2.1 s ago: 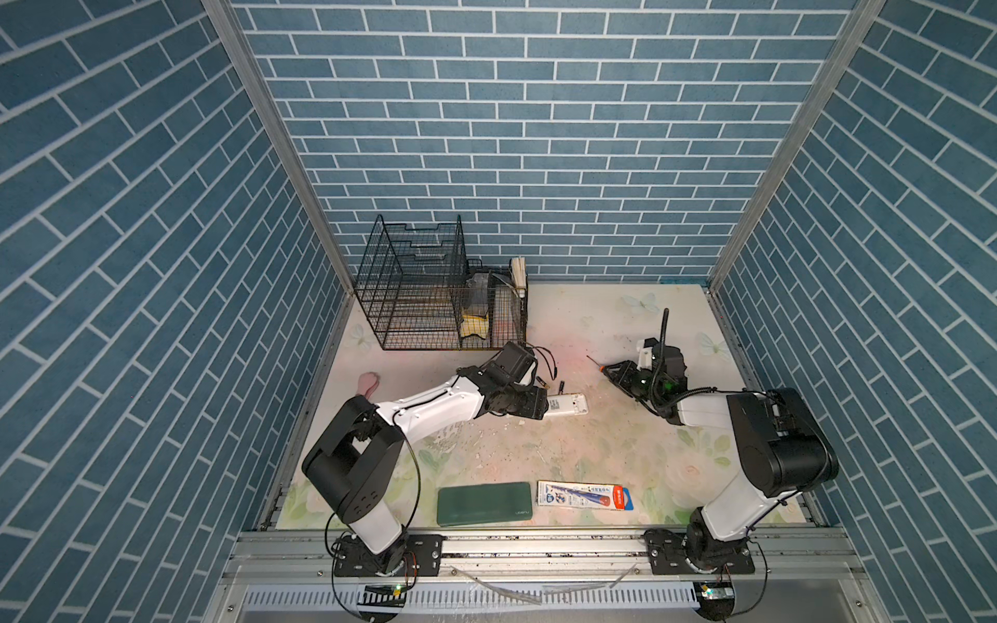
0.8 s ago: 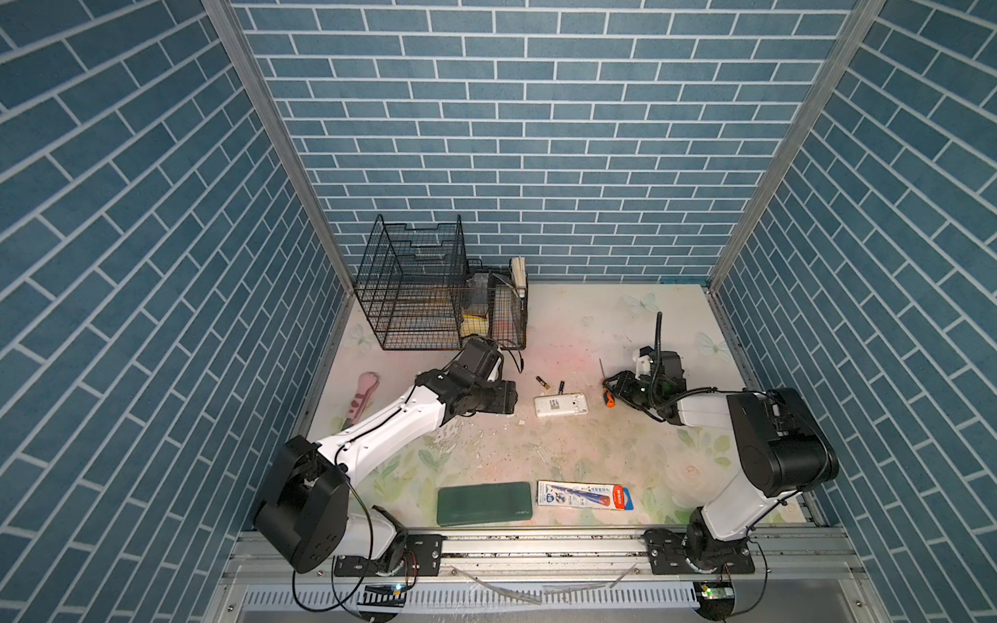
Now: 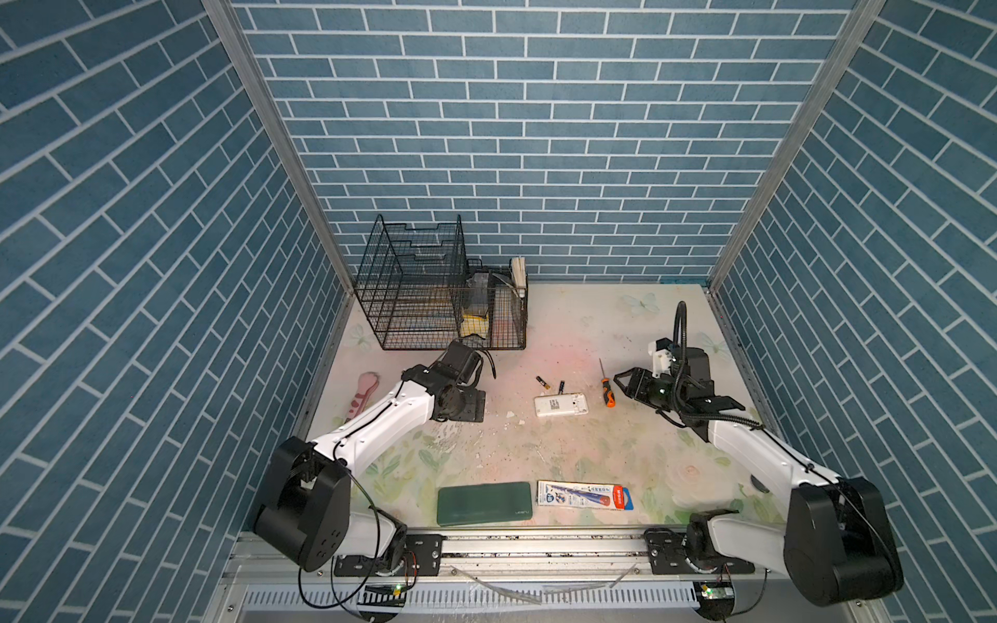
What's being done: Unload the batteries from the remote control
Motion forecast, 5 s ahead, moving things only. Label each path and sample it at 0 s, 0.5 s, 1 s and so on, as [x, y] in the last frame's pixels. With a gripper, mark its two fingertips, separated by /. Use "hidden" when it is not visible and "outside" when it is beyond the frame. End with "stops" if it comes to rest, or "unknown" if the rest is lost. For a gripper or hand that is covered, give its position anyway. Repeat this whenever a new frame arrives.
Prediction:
white battery cover: hidden hidden hidden [441, 407] hidden [441, 407] [434, 413] [439, 421] [448, 425] [455, 424] [458, 424]
robot's left gripper: [444, 408]/[478, 410] [437, 409]/[472, 420] [448, 391]/[481, 404] [451, 388]/[485, 401] [452, 401]/[486, 415] [454, 398]/[486, 412] [439, 388]/[473, 396] [436, 392]/[468, 395] [447, 390]/[466, 391] [445, 390]/[473, 392] [455, 386]/[475, 386]

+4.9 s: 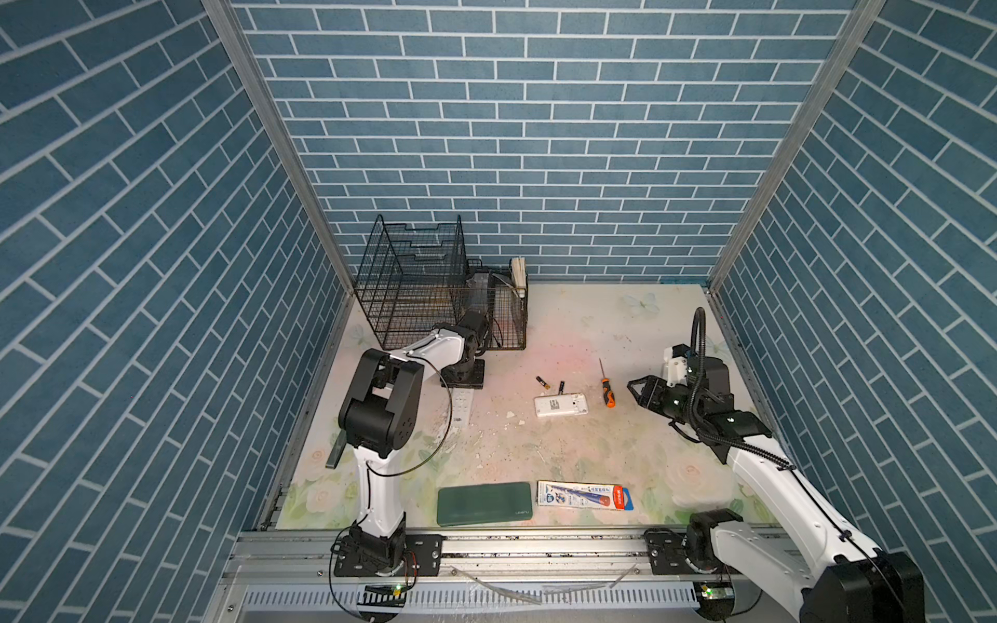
long white remote with display: [461, 407] [463, 409] [474, 409] [485, 405] [490, 403] [493, 394] [495, 390] stops
white battery cover: [460, 424] [461, 427] [475, 427] [489, 423] [495, 422] [500, 414] [504, 410] [513, 403] hidden hidden hidden
robot's left gripper: [455, 385]/[475, 386] [455, 392]/[475, 392] [467, 393]/[487, 388] [476, 390]/[494, 382] [482, 388]/[499, 380] [485, 381]/[501, 371] [485, 378]/[500, 368] [478, 370]/[496, 358] [469, 370]/[484, 352] [480, 383]/[487, 364] [485, 380]/[490, 365]
robot's right gripper: [629, 385]/[641, 390] [626, 387]/[638, 393] [595, 395]/[609, 398] [550, 394]/[564, 392] [511, 400]/[525, 395] [490, 412]/[502, 407] [495, 411]/[499, 410] [504, 406]/[508, 403] [527, 404]/[531, 399] [526, 397]/[529, 391] [519, 390]/[521, 384]

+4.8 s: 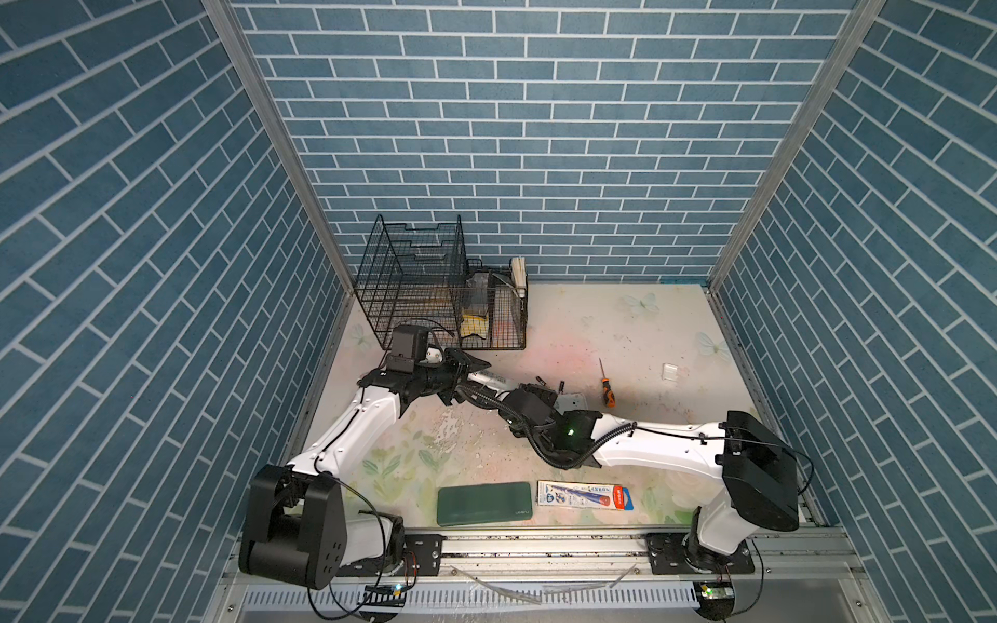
long white remote with display: [492, 385] [494, 385] [495, 385] [497, 374] [501, 362] [511, 353] [520, 355] stops
white battery cover: hidden hidden [517, 391] [521, 380] [524, 366] [536, 356] [547, 358] stops
robot's left gripper: [484, 382]/[490, 364] [486, 376]/[489, 368] [488, 378]/[490, 372] [483, 364]/[484, 358] [483, 360]/[484, 355] [499, 348]/[499, 345] [506, 348]/[506, 345] stops
robot's right gripper: [520, 391]/[523, 385] [519, 389]/[521, 383] [521, 390]/[524, 384] [526, 391]/[534, 375] [551, 390]/[567, 375] [574, 355]/[593, 356] [558, 346]/[571, 351] [548, 350]/[559, 356] stops

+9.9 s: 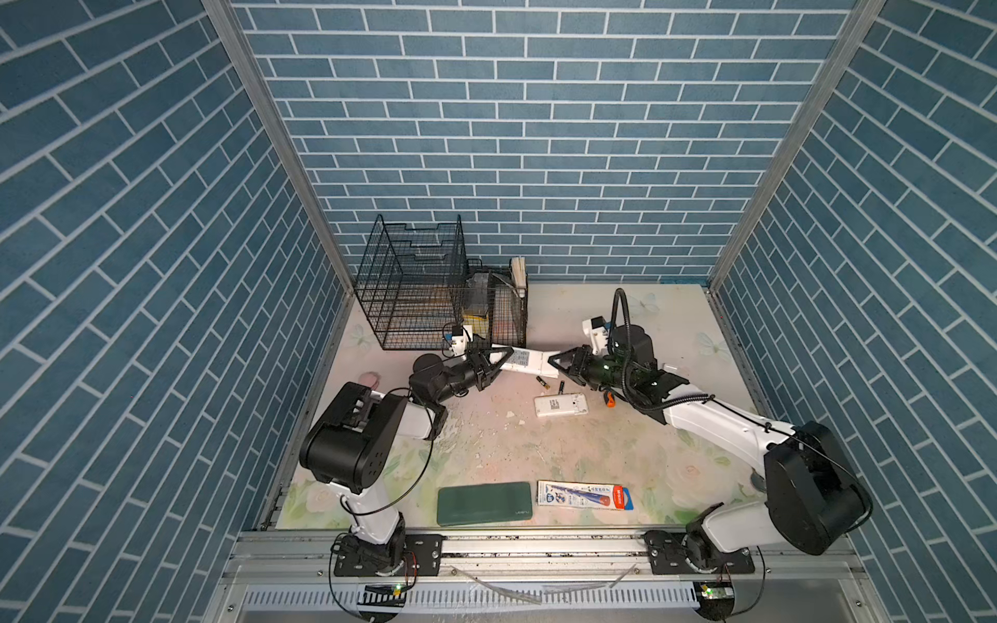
long white remote with display: [527, 361] [520, 364] [510, 376] [500, 396] [494, 411] [493, 415] [490, 421] [489, 425] [489, 430] [489, 436] [491, 441]
white battery cover: [551, 364] [568, 355] [587, 344] hidden hidden hidden hidden hidden hidden hidden hidden
robot's left gripper: [512, 353]/[513, 350] [507, 351]/[508, 348] [499, 371]/[500, 368] [486, 376]/[489, 374] [481, 401]/[484, 398] [481, 405]/[484, 402] [478, 411]/[482, 408] [475, 415]/[480, 411] [468, 428]/[478, 420] [457, 444]/[469, 435] [457, 454]/[470, 445]
robot's right gripper: [549, 359]/[552, 362] [552, 357]/[554, 359] [598, 339]/[600, 340] [623, 360]/[626, 361] [631, 360]/[634, 360] [633, 365]/[637, 365] [625, 363]/[638, 363] [623, 351]/[636, 352] [619, 352]/[633, 352] [607, 356]/[622, 356] [589, 369]/[602, 367]

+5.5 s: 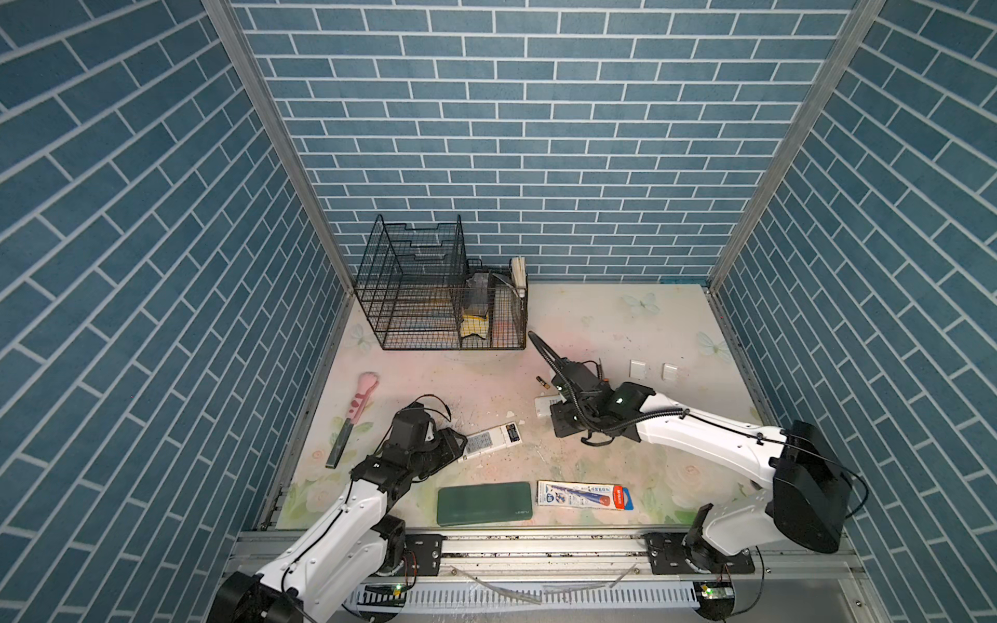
robot's left gripper: [452, 449]/[467, 440] [455, 437]/[470, 429] [461, 429]/[474, 422] [459, 439]/[472, 432] [459, 439]/[471, 431] [460, 411]/[475, 404] [460, 413]/[475, 406] [460, 416]/[475, 409] [461, 414]/[476, 407] [461, 413]/[475, 405] [466, 405]/[482, 397]
robot's right gripper: [557, 416]/[558, 415] [535, 440]/[536, 440] [527, 453]/[528, 453] [512, 442]/[512, 442] [515, 431]/[516, 431] [572, 389]/[587, 388] [604, 391]/[623, 392] [601, 399]/[619, 399] [606, 399]/[620, 400] [606, 399]/[614, 400] [604, 391]/[613, 392]

